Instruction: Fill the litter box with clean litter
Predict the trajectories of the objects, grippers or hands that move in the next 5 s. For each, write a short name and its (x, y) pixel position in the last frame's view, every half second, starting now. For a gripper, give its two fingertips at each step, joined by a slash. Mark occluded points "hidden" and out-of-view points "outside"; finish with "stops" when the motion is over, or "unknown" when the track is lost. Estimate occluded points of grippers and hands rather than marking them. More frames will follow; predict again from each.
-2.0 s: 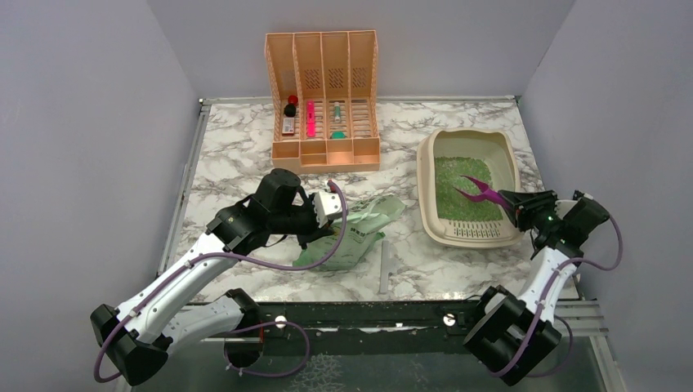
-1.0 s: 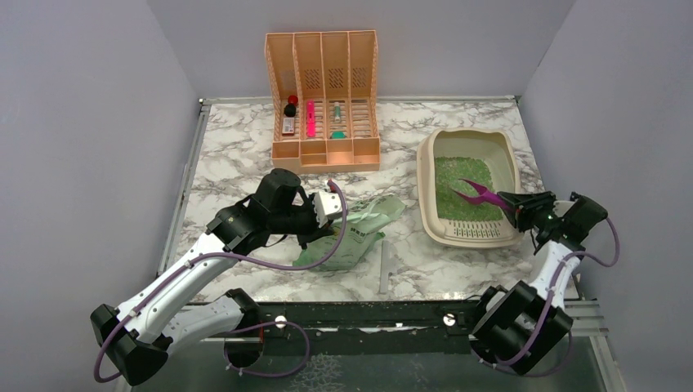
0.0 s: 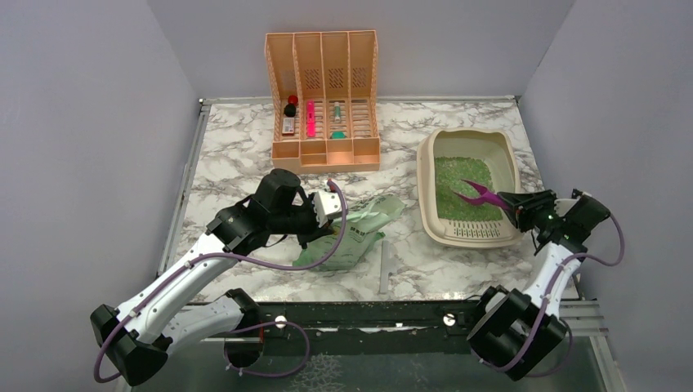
magenta plastic scoop: (482, 196) (481, 198) (477, 208) (492, 201) (507, 183) (507, 182) (496, 193) (493, 178) (491, 156) (491, 150) (467, 147)
robot's right gripper: (500, 194)/(500, 200) (499, 196)/(499, 202) (493, 207)/(494, 213) (510, 196)/(512, 203) (526, 180)/(527, 187) (538, 160)/(539, 167) (513, 192)/(515, 198) (523, 166)/(525, 172) (500, 154)/(503, 160) (502, 139)/(507, 144) (488, 139)/(493, 143)

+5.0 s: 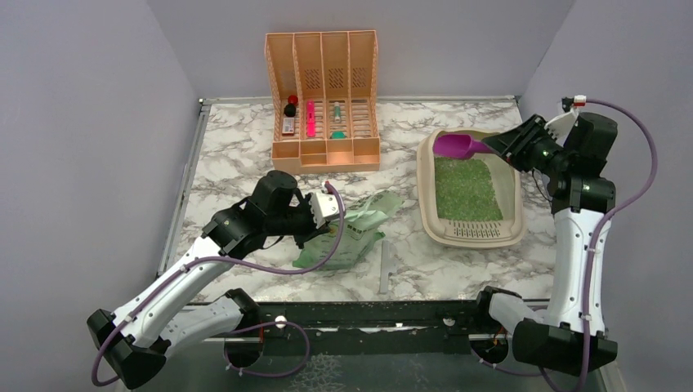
magenta plastic scoop: (463, 146) (441, 169) (422, 186) (403, 203) hidden hidden (381, 201) (391, 200) (400, 196) (398, 200) (395, 205)
robot's right gripper: (485, 140)/(489, 144) (465, 159)/(468, 162) (450, 174)/(452, 176) (412, 191)/(415, 193) (351, 203)/(358, 203) (363, 199)/(369, 199) (377, 193)/(380, 197) (410, 187)/(411, 192) (423, 184)/(422, 189) (430, 182)/(430, 187) (419, 191)/(419, 195)

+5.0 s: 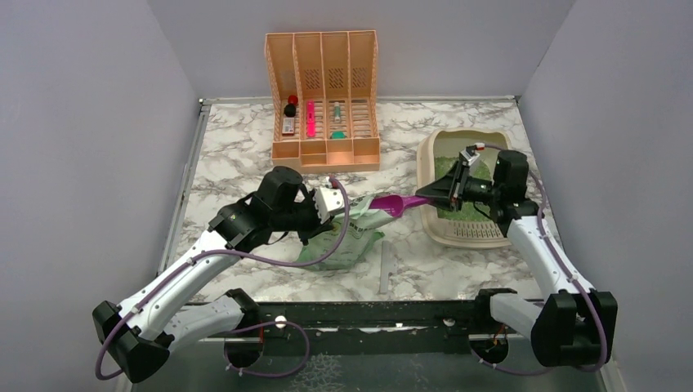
magenta plastic scoop: (395, 205) hidden hidden (372, 203) (387, 202) (399, 199) (405, 197) (415, 195) (447, 176) (483, 159) (507, 160)
robot's right gripper: (416, 193)/(417, 197) (353, 202)/(359, 202) (366, 194)/(373, 193) (371, 195)/(376, 197) (402, 192)/(402, 197) (423, 188)/(422, 193) (433, 187)/(431, 192) (443, 186)/(442, 191) (482, 175)/(479, 180) (518, 158)/(516, 163) (526, 156)/(528, 162)

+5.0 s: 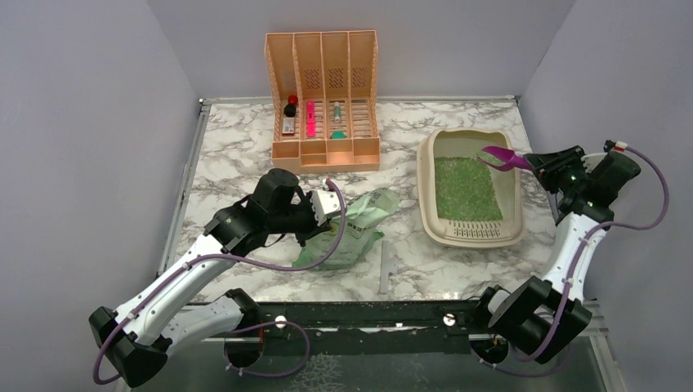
magenta plastic scoop: (507, 160) (492, 154) (472, 136) (399, 172) (371, 181) (360, 182) (368, 195) (381, 200) stops
robot's right gripper: (525, 156)/(528, 162) (501, 146)/(508, 148) (486, 132)/(493, 134) (394, 168)/(401, 168) (379, 174)/(385, 177) (370, 179)/(380, 184) (381, 182)/(403, 187) (392, 177)/(416, 167) (378, 217)/(391, 186) (394, 213)/(405, 180) (389, 231)/(389, 201)

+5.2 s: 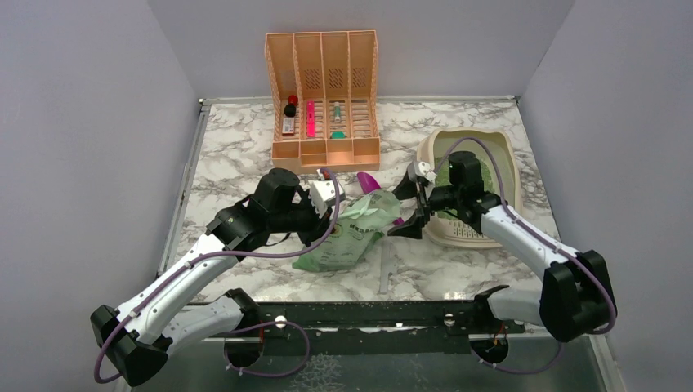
light green litter bag: (345, 233) (344, 233) (342, 234) (344, 232) (345, 231) (346, 228) (345, 228) (344, 228) (344, 227) (337, 226) (330, 225)
robot's left gripper: (336, 230)/(336, 230) (335, 229)/(335, 229) (329, 215)/(337, 226) (317, 204)/(327, 217) (330, 218)/(330, 218) (326, 215)/(326, 215) (324, 213)/(326, 215) (312, 206)/(326, 216) (329, 202)/(333, 206) (322, 196)/(322, 196) (317, 206)/(317, 206)
robot's right gripper: (388, 231)/(384, 202) (382, 221)/(375, 197) (385, 209)/(385, 209) (390, 207)/(390, 207) (391, 209)/(391, 208) (394, 216)/(388, 199) (376, 214)/(373, 203) (376, 206)/(376, 206) (376, 206)/(376, 206) (372, 204)/(372, 204) (373, 225)/(376, 211)

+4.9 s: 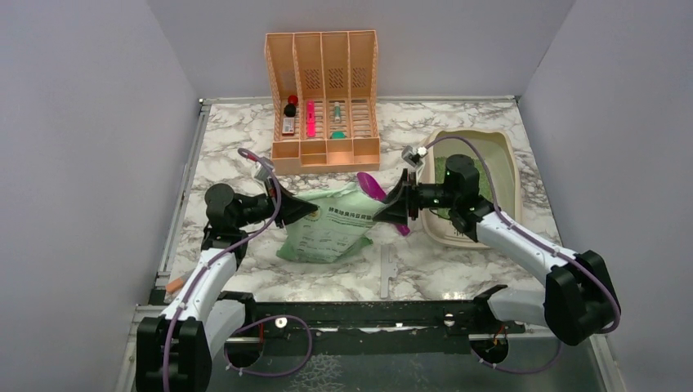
robot's right gripper: (373, 218)/(374, 208) (375, 231)/(377, 203) (367, 213)/(367, 213) (372, 212)/(372, 212) (376, 202)/(380, 201) (378, 208)/(381, 182) (346, 219)/(347, 189) (342, 218)/(343, 190) (364, 191)/(377, 166) (357, 214)/(358, 210) (363, 208)/(363, 208)

